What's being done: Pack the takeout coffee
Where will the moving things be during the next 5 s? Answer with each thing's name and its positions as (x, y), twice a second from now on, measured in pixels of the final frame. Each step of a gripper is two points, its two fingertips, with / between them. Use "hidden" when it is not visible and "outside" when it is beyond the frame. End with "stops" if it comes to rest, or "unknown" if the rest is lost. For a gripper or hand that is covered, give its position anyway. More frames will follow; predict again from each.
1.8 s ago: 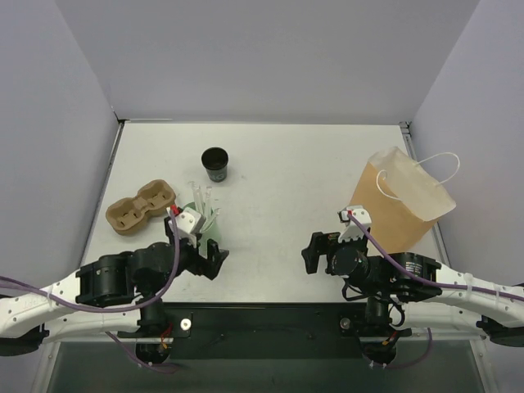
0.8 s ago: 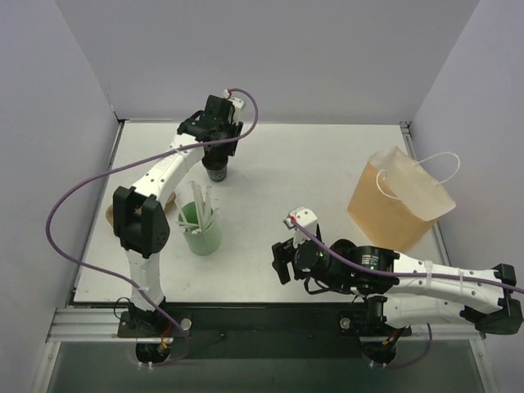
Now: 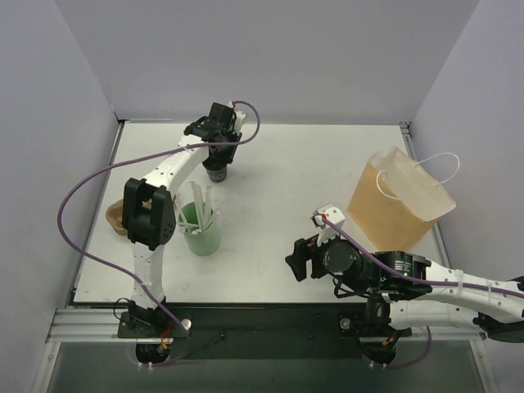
dark plastic cup stack: (215, 165) (215, 165) (215, 165) (213, 163) (215, 165) (217, 167) (216, 167) (216, 170) (222, 174) (226, 176) (228, 177)
smoky translucent cup: (215, 163) (215, 163) (215, 163) (213, 161) (215, 164) (217, 165) (216, 165) (216, 168) (222, 172) (226, 174) (228, 175)
robot's left gripper: (223, 157)/(230, 160) (222, 160)/(227, 162) (224, 161)/(225, 162) (223, 159)/(223, 159) (229, 161)/(229, 161) (229, 163)/(229, 163) (226, 169)/(226, 169) (227, 167)/(227, 167) (233, 166)/(234, 167) stops

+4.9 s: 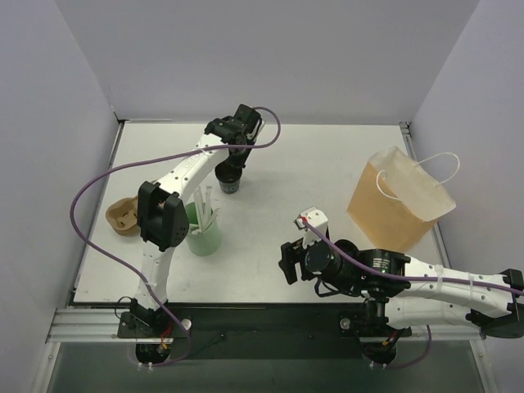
dark plastic cup stack: (228, 177) (228, 177) (228, 177) (228, 177) (228, 177) (228, 176) (227, 174) (225, 176) (221, 178) (217, 179) (213, 182)
smoky translucent cup: (228, 175) (228, 175) (228, 175) (228, 175) (228, 175) (228, 174) (227, 172) (223, 174) (219, 177) (215, 178) (212, 181)
robot's left gripper: (234, 165)/(234, 165) (237, 165)/(241, 168) (238, 169)/(242, 173) (237, 169)/(241, 172) (237, 170)/(241, 173) (238, 171)/(239, 172) (234, 167)/(234, 167) (231, 165)/(231, 165) (209, 159)/(216, 161) (194, 159)/(204, 160) (204, 168)/(211, 169)
robot's right gripper: (281, 263)/(301, 252) (281, 263)/(301, 252) (282, 263)/(301, 252) (283, 262)/(302, 251) (284, 262)/(304, 251) (285, 261)/(305, 251) (286, 261)/(305, 251) (285, 262)/(304, 251) (278, 233)/(300, 225) (260, 225)/(283, 215) (259, 226)/(281, 215)

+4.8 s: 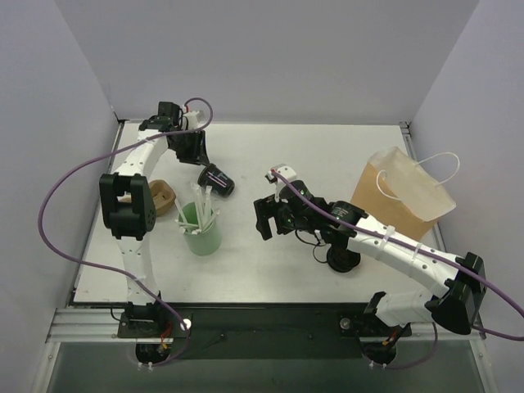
dark plastic cup stack: (216, 180) (210, 184) (226, 168) (236, 162) (243, 167) (244, 178) stops
smoky translucent cup: (215, 179) (209, 183) (225, 166) (235, 160) (242, 165) (243, 176) stops
robot's left gripper: (200, 164)/(210, 164) (211, 167)/(211, 167) (242, 157)/(242, 157) (243, 149)/(243, 149) (251, 156)/(251, 156) (240, 156)/(249, 159) (237, 167)/(245, 171) (239, 170)/(245, 173) (244, 174)/(246, 175) (245, 175)/(245, 175) (244, 171)/(244, 171)
robot's right gripper: (259, 226)/(281, 215) (260, 223)/(282, 211) (251, 194)/(273, 180) (246, 196)/(269, 180) (236, 183)/(256, 168) (240, 191)/(255, 178) stops

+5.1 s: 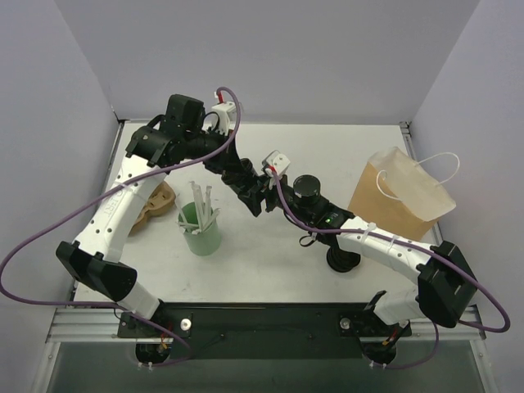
dark plastic cup stack: (243, 180) (244, 181) (245, 183) (249, 192) (265, 188) (282, 161) (313, 151) (340, 152) (355, 159) (349, 167) (313, 199)
smoky translucent cup: (242, 178) (242, 178) (240, 178) (232, 156) (220, 150) (212, 161) (233, 185) (247, 213) (259, 230) (267, 237) (269, 237)
robot's left gripper: (244, 171)/(244, 171) (244, 170)/(244, 170) (239, 167)/(239, 167) (229, 148)/(229, 148) (218, 138)/(218, 138) (214, 149)/(214, 149) (242, 173)/(242, 173) (251, 204)/(251, 204) (265, 224)/(265, 224) (266, 229)/(275, 234) (254, 185)/(269, 198)
robot's right gripper: (241, 194)/(254, 180) (242, 194)/(255, 180) (241, 195)/(255, 181) (245, 202)/(258, 189) (259, 200)/(274, 189) (276, 169)/(294, 162) (303, 159)/(323, 157) (328, 158)/(349, 159) (347, 166)/(369, 167) (343, 172)/(365, 171) (304, 215)/(319, 201)

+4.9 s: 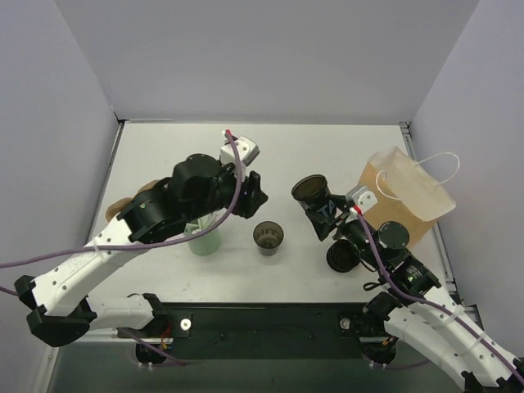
dark plastic cup stack: (315, 197) (297, 214) (296, 215) (263, 189) (228, 163) (208, 159) (210, 165) stops
robot's left gripper: (252, 187)/(268, 198) (280, 203)/(289, 219) (292, 220)/(293, 221) (279, 201)/(279, 201) (228, 152)/(228, 152) (218, 159)/(218, 159) (217, 157)/(221, 159) (211, 142)/(230, 149) (190, 194)/(215, 206) (185, 222)/(207, 236) (186, 230)/(207, 243)
robot's right gripper: (308, 209)/(324, 197) (292, 231)/(302, 214) (290, 232)/(300, 215) (288, 232)/(306, 208) (290, 237)/(309, 215) (290, 237)/(311, 219) (297, 232)/(321, 217) (319, 232)/(343, 225) (332, 242)/(342, 241) (329, 248)/(337, 248) (330, 249)/(336, 249)

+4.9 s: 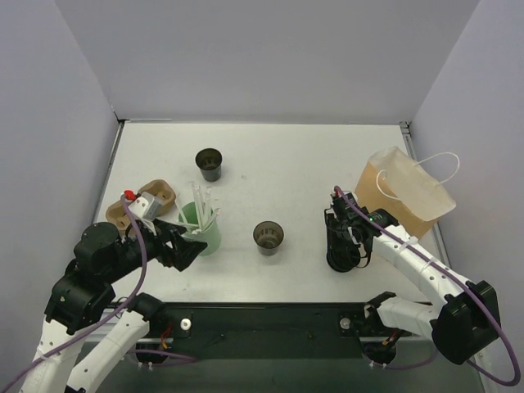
black cup lid: (343, 254) (346, 251) (333, 232) (288, 221) (278, 222) (278, 224) (278, 225) (266, 222) (262, 226) (266, 230) (267, 233)
robot's left gripper: (186, 228)/(207, 241) (182, 234)/(203, 248) (189, 237)/(206, 248) (220, 216)/(229, 224) (245, 217)/(251, 224) (263, 215)/(269, 220) (271, 219)/(273, 221) (255, 219)/(255, 219) (246, 225)/(246, 225) (255, 226)/(255, 226) (256, 230)/(256, 230)
robot's right gripper: (330, 248)/(336, 248) (335, 248)/(337, 248) (319, 229)/(321, 229) (284, 223)/(284, 223) (282, 226)/(282, 225) (282, 227)/(281, 227) (281, 227)/(280, 226) (296, 234)/(306, 229) (318, 240)/(342, 238) (323, 241)/(349, 239) (324, 242)/(350, 239)

